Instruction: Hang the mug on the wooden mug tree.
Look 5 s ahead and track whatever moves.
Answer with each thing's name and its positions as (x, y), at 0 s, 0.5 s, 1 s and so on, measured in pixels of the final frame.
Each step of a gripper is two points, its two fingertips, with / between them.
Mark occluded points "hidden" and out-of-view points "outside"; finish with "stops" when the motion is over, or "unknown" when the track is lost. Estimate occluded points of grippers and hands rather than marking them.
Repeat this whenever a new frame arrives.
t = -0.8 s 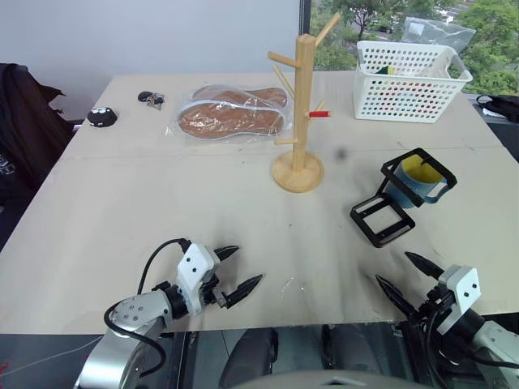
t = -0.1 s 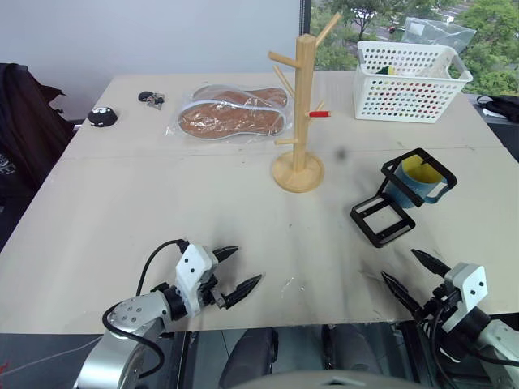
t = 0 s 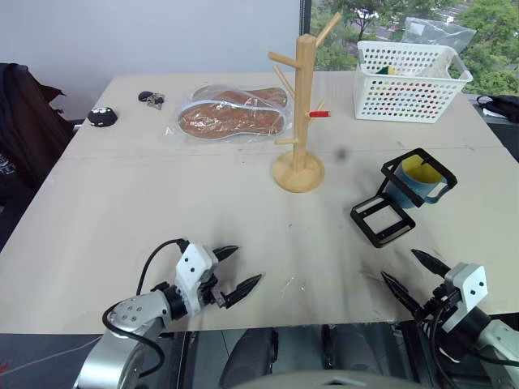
black metal frame stand: (402, 197) (402, 197) (401, 196) (398, 197) (398, 199) (401, 199) (410, 201) (464, 214) (498, 231) (504, 239) (504, 241)
left gripper: (239, 246)/(263, 274) (253, 220)/(273, 253) (263, 216)/(280, 253) (277, 211)/(291, 253) (290, 207)/(302, 252) (290, 207)/(304, 251) (291, 207)/(305, 252) (304, 205)/(315, 253) (318, 202)/(326, 252) (318, 199)/(327, 247) (313, 195)/(324, 241)
right gripper: (381, 271)/(411, 250) (363, 235)/(394, 213) (362, 233)/(380, 221) (379, 244)/(386, 240) (387, 251)/(396, 244) (362, 232)/(375, 223) (370, 237)/(375, 233) (423, 253)/(429, 249) (460, 245)/(466, 241) (440, 223)/(467, 218) (422, 202)/(463, 197)

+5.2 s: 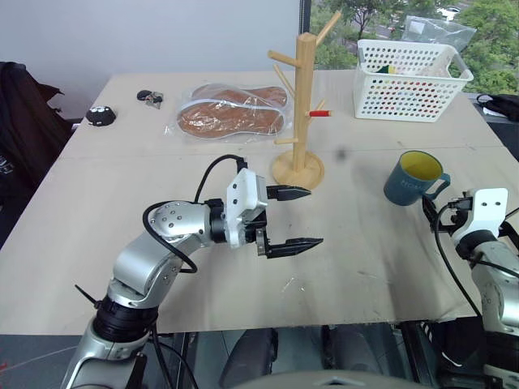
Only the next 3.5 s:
blue mug with yellow interior: (414, 178) (412, 175) (416, 183) (389, 141) (347, 136) (324, 138) (315, 146) (317, 144)
left gripper: (312, 193)/(324, 239) (312, 191)/(324, 238) (311, 196)/(325, 243) (272, 155)/(305, 186) (250, 146)/(291, 170) (250, 146)/(290, 170) (248, 153)/(287, 178) (237, 194)/(269, 216)
right gripper: (423, 194)/(463, 191) (424, 186)/(459, 180) (428, 193)/(439, 183) (410, 126)/(414, 115) (361, 110)/(364, 100) (335, 112)/(339, 95) (333, 138)/(345, 95) (362, 199)/(379, 171)

